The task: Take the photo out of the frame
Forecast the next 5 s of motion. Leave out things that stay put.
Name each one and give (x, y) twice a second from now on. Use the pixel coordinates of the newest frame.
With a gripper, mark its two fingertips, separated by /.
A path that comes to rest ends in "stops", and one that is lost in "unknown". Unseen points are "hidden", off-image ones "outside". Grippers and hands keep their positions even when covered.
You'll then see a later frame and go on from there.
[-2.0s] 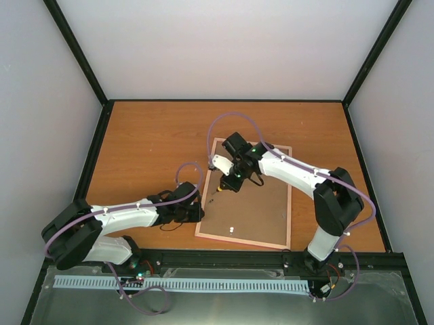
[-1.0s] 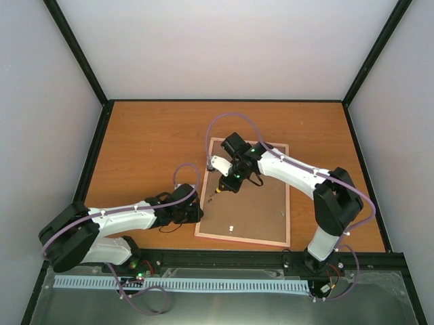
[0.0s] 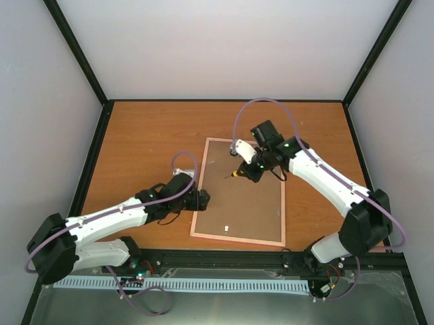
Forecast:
yellow-handled screwdriver: (237, 173) (241, 181) (241, 180) (241, 179) (243, 179) (243, 177) (212, 177) (170, 169) (158, 180) stops
robot's left gripper: (189, 196)/(209, 198) (192, 157)/(218, 165) (213, 161)/(228, 173) (231, 180)/(238, 191) (234, 177)/(239, 187) (236, 180)/(238, 184) (209, 176)/(212, 178) (167, 174)/(171, 173) (154, 182)/(158, 181) (150, 184)/(157, 182) (151, 182)/(161, 180)
robot's right gripper: (238, 174)/(240, 171) (245, 182)/(247, 180) (243, 179)/(244, 176) (239, 181)/(240, 179) (238, 181)/(239, 180) (239, 180)/(240, 178) (262, 172)/(269, 168) stops

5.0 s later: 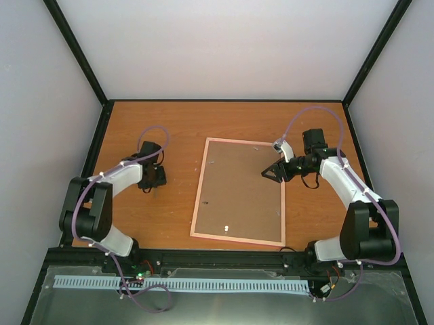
pink picture frame: (241, 190) (241, 190) (241, 189) (241, 189) (240, 177) (241, 168) (241, 168) (241, 168) (242, 167) (247, 167) (247, 165)
brown backing board: (241, 190) (241, 190) (241, 189) (241, 189) (240, 177) (241, 168) (241, 168) (241, 168) (242, 167) (247, 167) (247, 165)
robot's left gripper: (151, 182)/(161, 180) (176, 158)/(187, 159) (187, 174)/(201, 177) (186, 171)/(200, 173) (185, 170)/(199, 172) (187, 170)/(201, 172) (189, 171)/(203, 173) (191, 173)/(204, 175) (200, 179)/(211, 184) (211, 194)/(221, 203) (219, 201)/(227, 215)
robot's right gripper: (263, 174)/(269, 169) (260, 188)/(266, 179) (258, 238)/(256, 218) (257, 245)/(252, 228) (259, 225)/(258, 208) (263, 217)/(263, 202) (262, 215)/(263, 204) (263, 216)/(263, 206) (264, 215)/(264, 208) (265, 212)/(265, 209) (261, 207)/(261, 204)

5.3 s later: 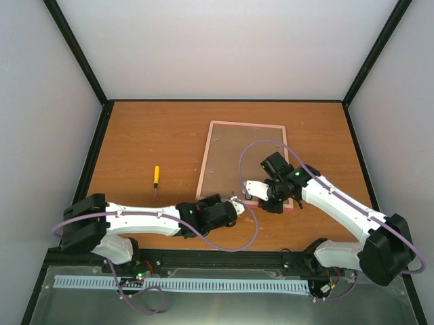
pink picture frame: (246, 164) (248, 165) (247, 164) (244, 161) (241, 157) (241, 155) (242, 155) (247, 157) (258, 163) (262, 167) (262, 166)
brown backing board: (246, 164) (248, 165) (247, 164) (244, 161) (241, 157) (241, 155) (242, 155) (247, 157) (258, 163) (262, 167) (262, 166)
robot's left gripper: (219, 196)/(224, 209) (222, 191)/(225, 203) (222, 194)/(222, 200) (220, 188)/(221, 194) (222, 177)/(224, 184) (233, 170)/(234, 177) (233, 170)/(234, 176) (206, 158)/(218, 181) (199, 186)/(206, 208) (212, 174)/(218, 189) (221, 176)/(224, 186)
robot's right gripper: (260, 205)/(260, 202) (259, 205)/(260, 202) (258, 203)/(258, 200) (262, 193)/(266, 174) (280, 190)/(284, 168) (279, 182)/(280, 164) (279, 170)/(278, 164) (286, 170)/(286, 164) (297, 178)/(296, 172) (299, 183)/(299, 177) (299, 183)/(298, 176)

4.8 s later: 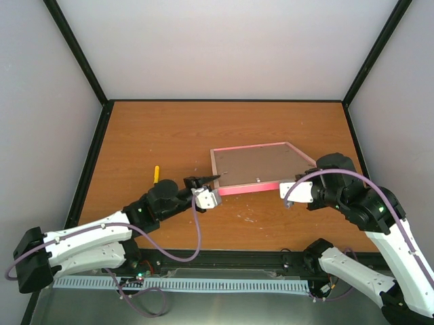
pink picture frame: (262, 167) (261, 165) (266, 145) (250, 134) (254, 145) (244, 144) (247, 145) (248, 146) (248, 156) (243, 167) (224, 178)
autumn forest photo with white border: hidden hidden hidden (248, 137) (252, 147) (244, 146) (246, 148) (248, 148) (247, 158) (242, 167) (224, 179)
robot's left gripper: (219, 175)/(224, 188) (221, 173)/(223, 181) (224, 148)/(228, 155) (206, 123)/(209, 128) (209, 132)/(211, 137) (199, 127)/(200, 131) (202, 126)/(203, 131) (203, 126)/(204, 130) (193, 122)/(202, 132) (162, 125)/(182, 135) (155, 144)/(176, 150)
robot's right gripper: (299, 183)/(299, 177) (297, 181)/(297, 170) (292, 167)/(302, 141) (286, 153)/(300, 130) (287, 128)/(305, 109) (297, 121)/(317, 104) (297, 127)/(309, 115) (288, 134)/(291, 127) (286, 137)/(287, 135) (280, 151)/(282, 152) (256, 160)/(259, 162)

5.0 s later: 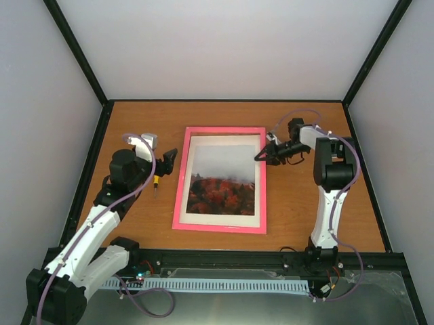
robot's left gripper: (155, 144)/(176, 150) (153, 150)/(175, 152) (163, 170)/(176, 167) (169, 191)/(183, 187) (172, 193)/(184, 189) (173, 192)/(184, 189) (162, 178)/(176, 174) (154, 172)/(169, 168) (162, 189)/(176, 184) stops
robot's right gripper: (255, 160)/(258, 162) (258, 153)/(266, 156) (268, 167)/(279, 167) (257, 174)/(268, 172) (253, 176)/(262, 176) (254, 176)/(258, 176) (259, 170)/(263, 171) (261, 168)/(267, 169) (252, 172)/(261, 170) (251, 173)/(259, 169) (254, 171)/(257, 170)

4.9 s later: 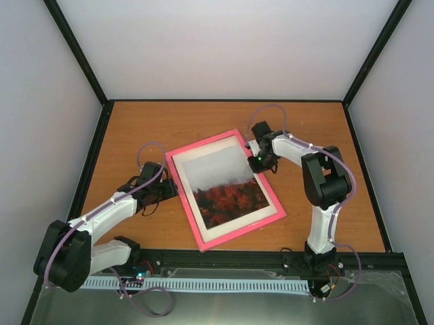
pink picture frame: (222, 187) (229, 177) (260, 157) (295, 159) (299, 163) stops
robot's left gripper: (163, 192)/(177, 187) (159, 187)/(172, 181) (157, 185)/(171, 179) (162, 186)/(176, 181) (165, 188)/(178, 183) (171, 193)/(184, 188) (178, 199)/(190, 193) (184, 193)/(194, 188) (183, 191)/(194, 185) (185, 198)/(196, 192) (189, 191)/(199, 185)
robot's right gripper: (254, 172)/(257, 170) (260, 166)/(264, 166) (294, 147)/(297, 147) (329, 151)/(332, 150) (328, 155)/(337, 153) (285, 156)/(294, 151) (248, 195)/(252, 189) (246, 198)/(252, 193) stops

